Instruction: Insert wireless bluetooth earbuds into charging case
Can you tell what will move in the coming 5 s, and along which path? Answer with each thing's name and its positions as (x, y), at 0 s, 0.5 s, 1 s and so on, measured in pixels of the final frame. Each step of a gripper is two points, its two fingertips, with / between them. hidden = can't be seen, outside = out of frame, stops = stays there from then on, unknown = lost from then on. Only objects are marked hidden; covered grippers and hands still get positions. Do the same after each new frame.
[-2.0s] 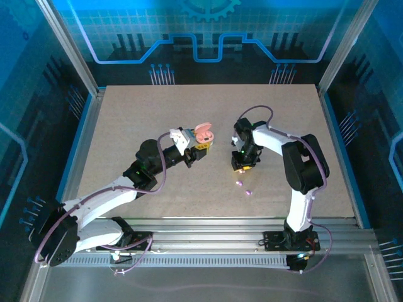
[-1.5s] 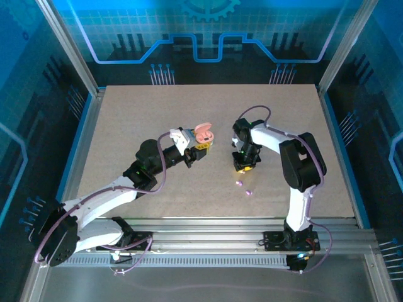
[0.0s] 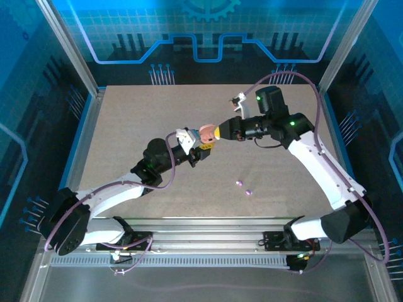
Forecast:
peach-pink charging case: (208, 134) (208, 134) (208, 134) (208, 134) (208, 134) (208, 135) (209, 138) (209, 139) (210, 140) (215, 145) (217, 150)
peach-pink earbud: (213, 138) (204, 138) hidden hidden hidden (205, 138) hidden hidden hidden hidden hidden
robot's left gripper: (208, 133)/(214, 141) (208, 133)/(214, 141) (208, 133)/(214, 141) (208, 134)/(214, 141) (208, 134)/(214, 141) (209, 134)/(214, 142) (209, 135)/(214, 143) (211, 136)/(215, 144) (211, 135)/(216, 144) (208, 132)/(217, 147) (191, 126)/(205, 139)
robot's right gripper: (215, 130)/(217, 131) (204, 132)/(207, 132) (201, 132)/(204, 133) (203, 133)/(207, 133) (202, 132)/(208, 132) (208, 121)/(215, 120) (205, 120)/(213, 120) (210, 134)/(216, 137) (211, 138)/(213, 140) (221, 132)/(223, 134) (217, 148)/(221, 150)

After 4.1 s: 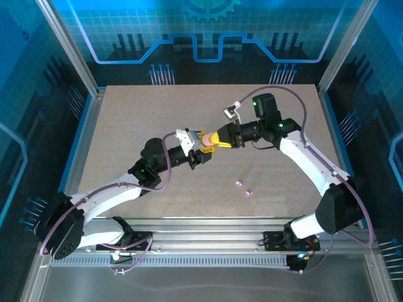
peach-pink charging case: (210, 140) (216, 146) (213, 151) (213, 152) (217, 152) stops
purple charging case: hidden hidden hidden (300, 149) hidden (300, 149) (295, 149) (272, 149) (252, 154) (242, 160) (244, 159)
robot's left gripper: (211, 135)/(216, 145) (206, 132)/(216, 147) (188, 126)/(203, 138) (185, 128)/(201, 140) (184, 126)/(202, 139) (187, 128)/(206, 142) stops
robot's right gripper: (212, 138)/(213, 140) (226, 132)/(229, 134) (214, 147)/(217, 150) (212, 149)/(217, 152) (233, 138)/(243, 142) (299, 139)/(310, 147) (297, 143)/(308, 149) (287, 145)/(294, 147) (239, 153)/(246, 152) (238, 160)/(247, 157) (248, 159)/(259, 156)

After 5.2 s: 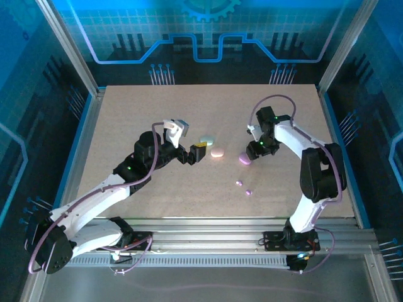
purple charging case: (245, 159) hidden (243, 160) (237, 151) (230, 141) (229, 136) (230, 133) (230, 130) (230, 129) (225, 131) (220, 142)
robot's left gripper: (187, 127)/(206, 142) (187, 127)/(206, 141) (187, 127)/(205, 142) (193, 124)/(208, 132) (214, 126)/(225, 133) (225, 131)/(230, 134) (227, 128)/(229, 129) (228, 126)/(230, 126) (228, 125)/(230, 125) (221, 128)/(227, 135) (217, 136)/(221, 151)
robot's right gripper: (252, 155)/(263, 152) (243, 160)/(253, 152) (244, 164)/(248, 159) (234, 142)/(238, 137) (228, 140)/(232, 134) (225, 138)/(229, 132) (230, 139)/(238, 128) (229, 135)/(235, 124) (229, 133)/(236, 122) (228, 136)/(231, 128) (224, 145)/(224, 137)

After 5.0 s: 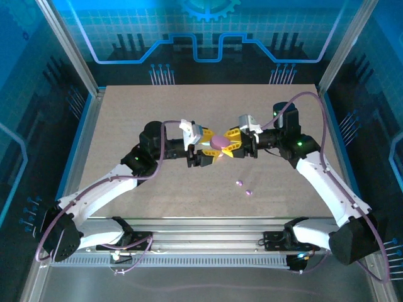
robot's right gripper: (224, 145)/(224, 138) (223, 147)/(223, 139) (224, 143)/(225, 133) (226, 133)/(230, 122) (227, 135)/(231, 123) (222, 133)/(225, 125) (221, 132)/(222, 130) (222, 131)/(223, 129) (222, 130)/(223, 128) (222, 131)/(223, 129) (225, 131)/(229, 122)

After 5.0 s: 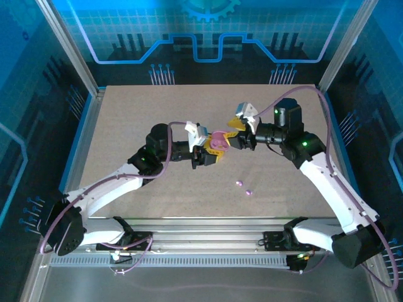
purple charging case: (219, 141) (212, 135) (205, 129) (205, 129) (205, 129) (205, 130) (205, 130) (206, 131) (207, 134) (209, 136) (209, 137)
purple earbud: (249, 193) (249, 193) (249, 193) (249, 193) (249, 193) (249, 193) (250, 194) (243, 183) (231, 165) (219, 147) (215, 139)
robot's left gripper: (222, 141)/(224, 151) (214, 136)/(218, 144) (207, 128)/(213, 136) (207, 128)/(212, 136) (207, 129)/(212, 137) (207, 130)/(212, 137) (207, 130)/(212, 137) (207, 129)/(212, 137) (203, 130)/(209, 136) (210, 136)/(214, 144) (211, 137)/(216, 145)
robot's right gripper: (224, 131)/(229, 122) (250, 120)/(259, 118) (241, 179)/(249, 181) (242, 189)/(250, 188) (241, 188)/(248, 186) (244, 191)/(248, 189) (245, 191)/(250, 190) (237, 174)/(240, 175) (224, 147)/(225, 149) (216, 135)/(217, 136) (214, 132)/(215, 133)

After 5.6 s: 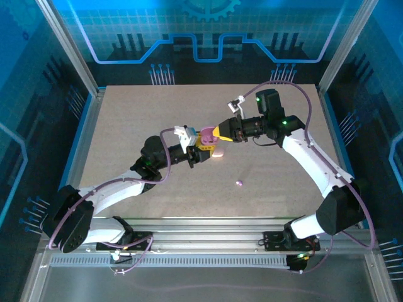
robot's right gripper: (213, 131)/(215, 133) (213, 131)/(216, 133) (212, 130)/(217, 132) (216, 132)/(218, 133) (214, 132)/(217, 133) (240, 128)/(245, 129) (238, 176)/(246, 178) (230, 185)/(238, 186) (232, 184)/(240, 185) (233, 176)/(242, 178) (236, 177)/(243, 177)

